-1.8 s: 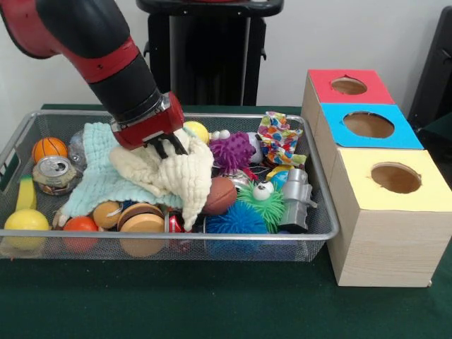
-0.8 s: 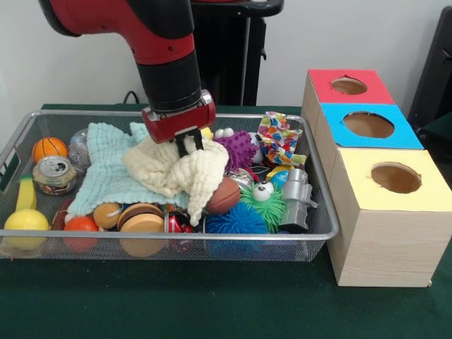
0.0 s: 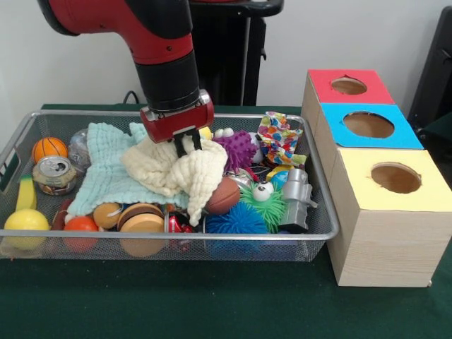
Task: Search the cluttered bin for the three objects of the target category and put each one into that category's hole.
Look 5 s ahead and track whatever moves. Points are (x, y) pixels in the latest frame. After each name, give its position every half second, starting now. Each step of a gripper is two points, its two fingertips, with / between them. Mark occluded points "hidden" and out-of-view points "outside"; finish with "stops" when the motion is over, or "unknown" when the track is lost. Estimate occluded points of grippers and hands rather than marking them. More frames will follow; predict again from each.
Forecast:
cream cloth: (180, 172) (178, 171) (171, 168) (173, 168) (182, 165) (199, 154) (226, 144) (246, 139) (246, 141) (238, 147) (226, 152)
light blue cloth: (127, 169) (127, 169) (125, 167) (126, 167) (134, 165) (161, 156) (195, 146) (213, 143) (213, 143) (207, 144) (202, 146)
purple spiky toy: (234, 150) (234, 150) (231, 150) (233, 150) (242, 150) (270, 148) (290, 146) (296, 145) (294, 145) (291, 146) (288, 147)
gripper: (193, 168)/(190, 169) (191, 169)/(189, 170) (180, 172)/(177, 173) (181, 175)/(179, 176) (195, 169)/(193, 170) (215, 156)/(213, 156) (244, 143)/(242, 144) (264, 136)/(262, 138) (269, 135)/(267, 136) (260, 142)/(239, 152) (238, 148)/(217, 158)

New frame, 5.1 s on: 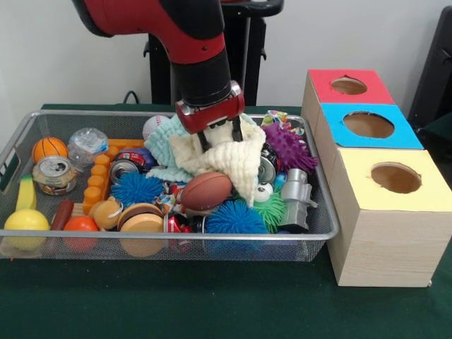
cream cloth: (224, 153) (219, 153) (215, 152) stops
gripper: (233, 150)/(212, 160) (219, 150)/(198, 159) (202, 144)/(180, 154) (183, 134)/(160, 143) (139, 139)/(113, 145) (89, 154)/(63, 160) (80, 152)/(55, 159) (97, 125)/(73, 133) (111, 114)/(87, 122) (102, 129)/(78, 137) (80, 155)/(55, 162)

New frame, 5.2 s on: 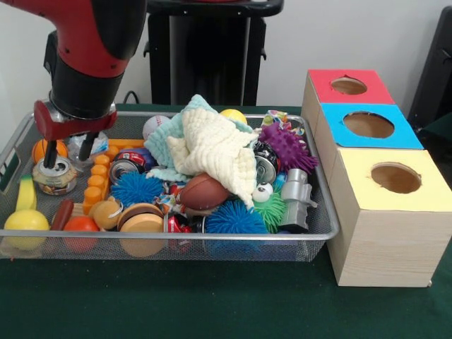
gripper: (75, 160)/(51, 167) (80, 166)/(57, 173) (95, 153)/(73, 161) (111, 134)/(89, 143) (93, 154)/(71, 162) (86, 163)/(65, 171) (87, 159)/(65, 167) (104, 147)/(83, 156) (111, 144)/(90, 152) (109, 145)/(88, 154) (104, 146)/(85, 155)

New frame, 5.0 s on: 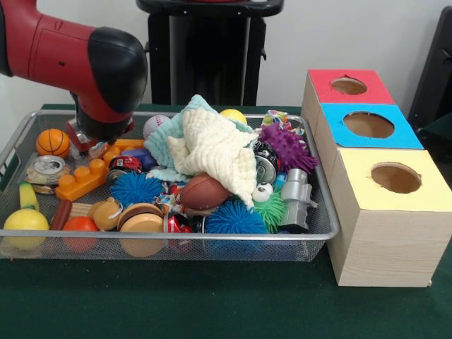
crushed clear plastic bottle: (89, 145) (88, 145) (86, 145) (83, 144) (79, 143) (79, 143) (82, 143) (94, 131) (117, 135) (148, 139) (180, 136)
gripper: (104, 146)/(85, 155) (102, 147)/(83, 156) (101, 147)/(82, 157) (99, 148)/(81, 159) (95, 150)/(79, 159) (94, 151)/(78, 160) (94, 155)/(80, 162) (93, 140)/(93, 141) (117, 145)/(117, 145) (146, 151)/(146, 151) (186, 149)/(186, 150)

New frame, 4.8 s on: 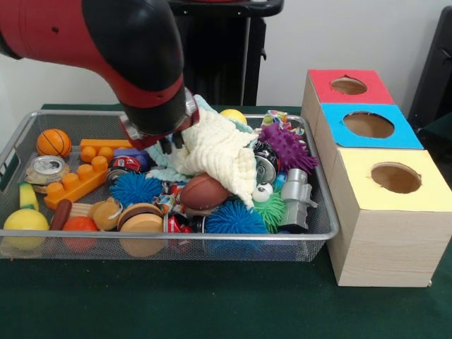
crushed clear plastic bottle: (168, 141) (197, 129) (199, 113) (200, 108) (209, 96) (250, 77) (292, 53) (304, 44) (285, 74) (287, 85) (297, 76)
gripper: (173, 152)/(173, 152) (200, 138)/(199, 138) (201, 120)/(201, 120) (202, 115)/(201, 115) (208, 104)/(207, 104) (251, 82)/(250, 82) (294, 58)/(294, 58) (306, 50)/(305, 50) (285, 79)/(285, 79) (284, 89)/(283, 89) (293, 80)/(292, 80)

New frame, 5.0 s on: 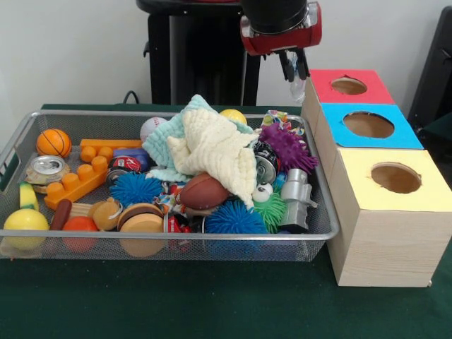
crushed clear plastic bottle: (297, 76) (318, 71) (343, 72) (345, 86) (354, 99) (362, 101) (359, 102) hidden hidden hidden hidden
gripper: (291, 81)/(291, 81) (312, 75)/(312, 75) (339, 74)/(339, 74) (340, 88)/(340, 88) (348, 104)/(347, 104) (363, 102)/(363, 102) (372, 105)/(346, 109) (370, 109)/(343, 114) (350, 108)/(324, 113) (315, 115)/(289, 120) (243, 150)/(216, 154)

